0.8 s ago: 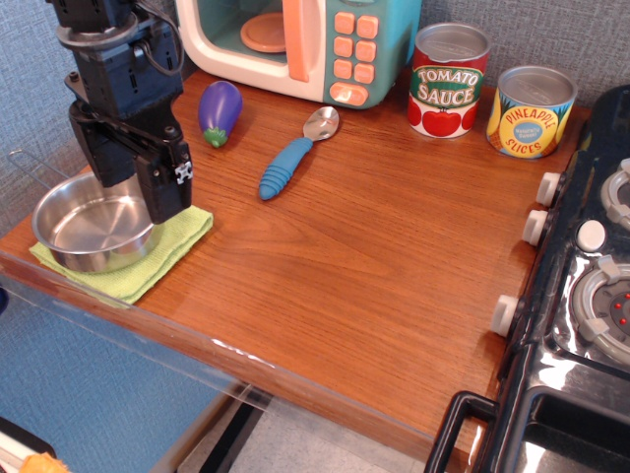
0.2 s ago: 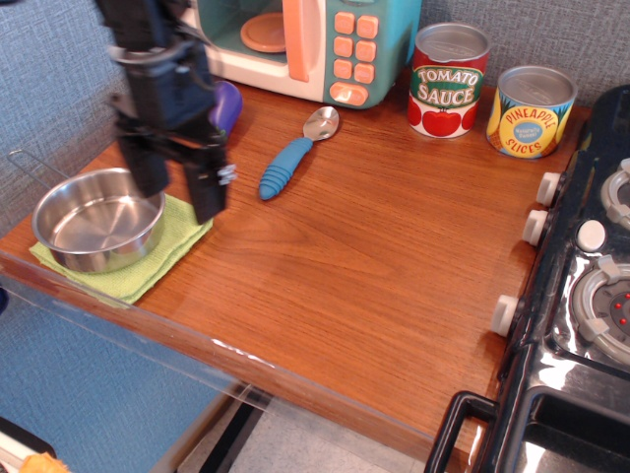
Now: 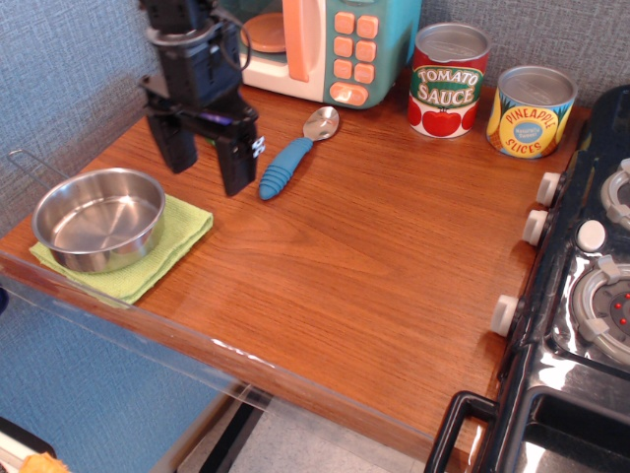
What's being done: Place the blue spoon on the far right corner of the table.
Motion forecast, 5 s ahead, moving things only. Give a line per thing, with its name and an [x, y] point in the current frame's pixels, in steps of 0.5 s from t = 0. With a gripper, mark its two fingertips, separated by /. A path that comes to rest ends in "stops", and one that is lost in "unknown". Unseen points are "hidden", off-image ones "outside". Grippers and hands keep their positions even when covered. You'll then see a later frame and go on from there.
blue-handled spoon: [297, 154] [297, 154] [297, 154] [289, 151] [305, 141] [331, 210] [360, 332] [370, 327] [379, 321] [391, 315] [388, 324]
black robot gripper: [181, 169]/[237, 191] [227, 163]/[285, 183] [243, 171]/[298, 188] [254, 177]/[291, 187] [267, 169]/[302, 179] [289, 237]/[326, 253] [315, 359]/[355, 379] [324, 353]/[364, 373] [333, 347]/[373, 368] [345, 338]/[384, 360] [326, 347]/[389, 385]

